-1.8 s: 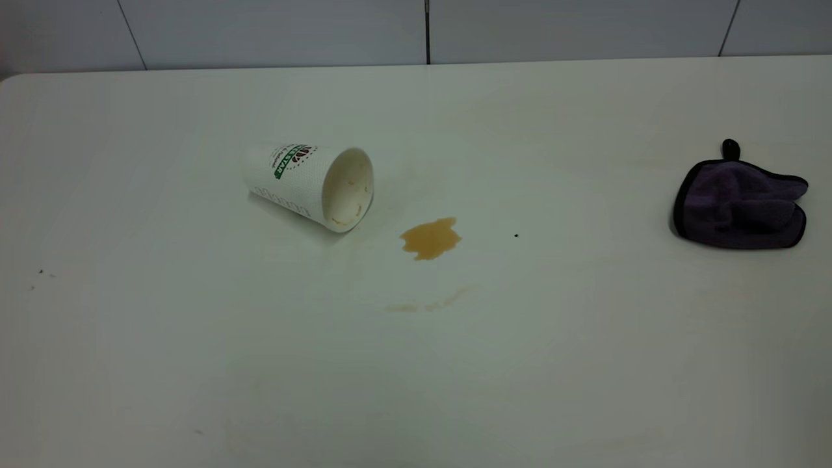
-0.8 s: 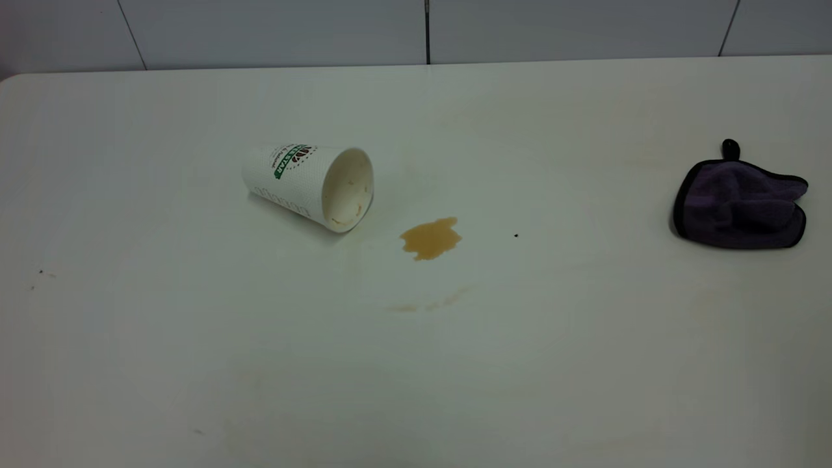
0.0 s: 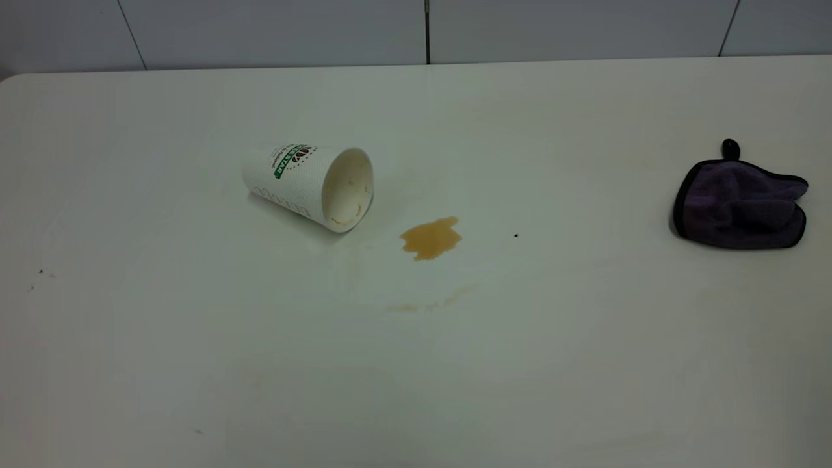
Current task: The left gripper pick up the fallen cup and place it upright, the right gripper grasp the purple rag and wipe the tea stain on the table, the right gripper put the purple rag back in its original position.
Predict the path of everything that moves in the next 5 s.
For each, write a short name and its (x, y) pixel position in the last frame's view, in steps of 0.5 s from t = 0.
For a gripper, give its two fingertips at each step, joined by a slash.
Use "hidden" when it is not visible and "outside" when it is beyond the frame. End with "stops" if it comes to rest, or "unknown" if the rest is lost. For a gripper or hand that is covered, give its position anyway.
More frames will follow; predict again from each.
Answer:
white paper cup: (311, 186) (311, 186) (311, 186) (311, 186) (311, 186) (311, 186) (306, 186) (291, 172) (271, 133) (252, 103) (268, 148)
robot's left gripper: outside outside outside outside/(94, 30) (218, 40)/(275, 92) (295, 98)/(334, 151) (316, 118)/(350, 166) (273, 122)/(291, 151) (261, 81)/(261, 81) (215, 72)/(215, 72) (233, 130)/(233, 130)

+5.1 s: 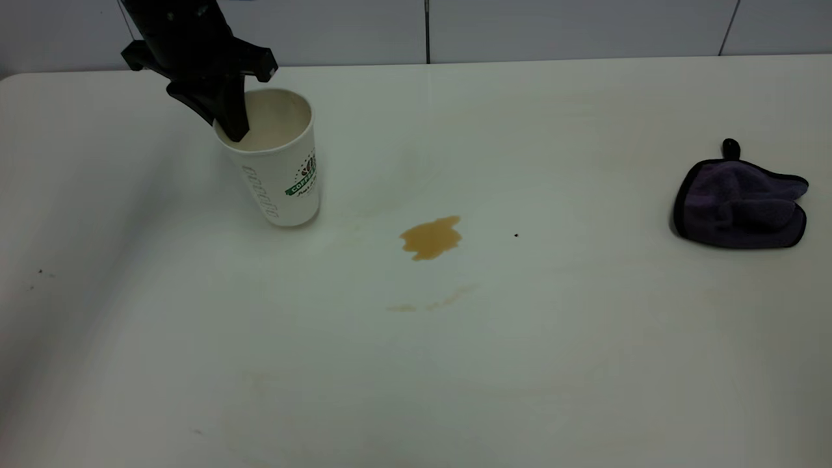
robot's left gripper: (235, 133)/(236, 133) (235, 140)/(249, 142) (181, 57)/(236, 68) outside outside stops

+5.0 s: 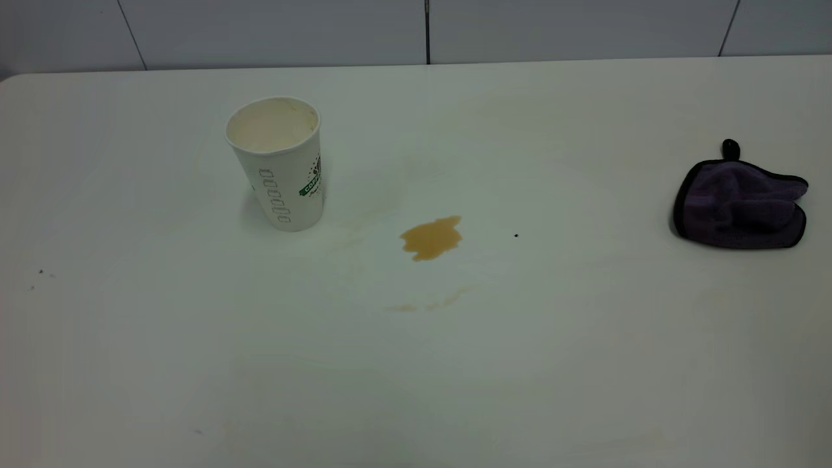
purple rag: (738, 204) (738, 204) (738, 204) (738, 204) (738, 204) (738, 204) (738, 204) (738, 204) (727, 206) (714, 209) (701, 211)
robot's right gripper: outside outside outside outside outside outside (810, 100)/outside (734, 161)/(778, 134) (692, 157)/(742, 143) (703, 187)/(749, 178) (691, 192)/(698, 191)

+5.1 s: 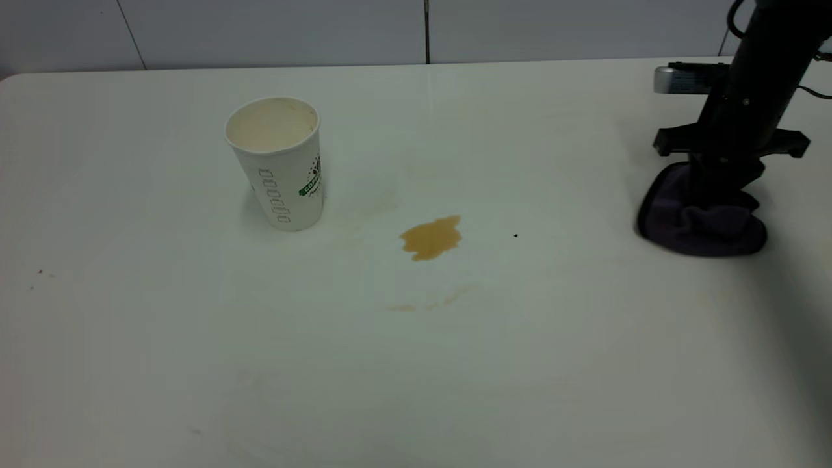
purple rag: (699, 212) (543, 222) (453, 249) (418, 258) (541, 233) (664, 208) (737, 209) stops
robot's right gripper: (676, 190)/(683, 190) (503, 192)/(510, 191) (399, 240)/(406, 238) (348, 242)/(355, 240) (455, 192)/(461, 191) (634, 178)/(641, 177) (711, 173)/(732, 169) outside outside outside outside

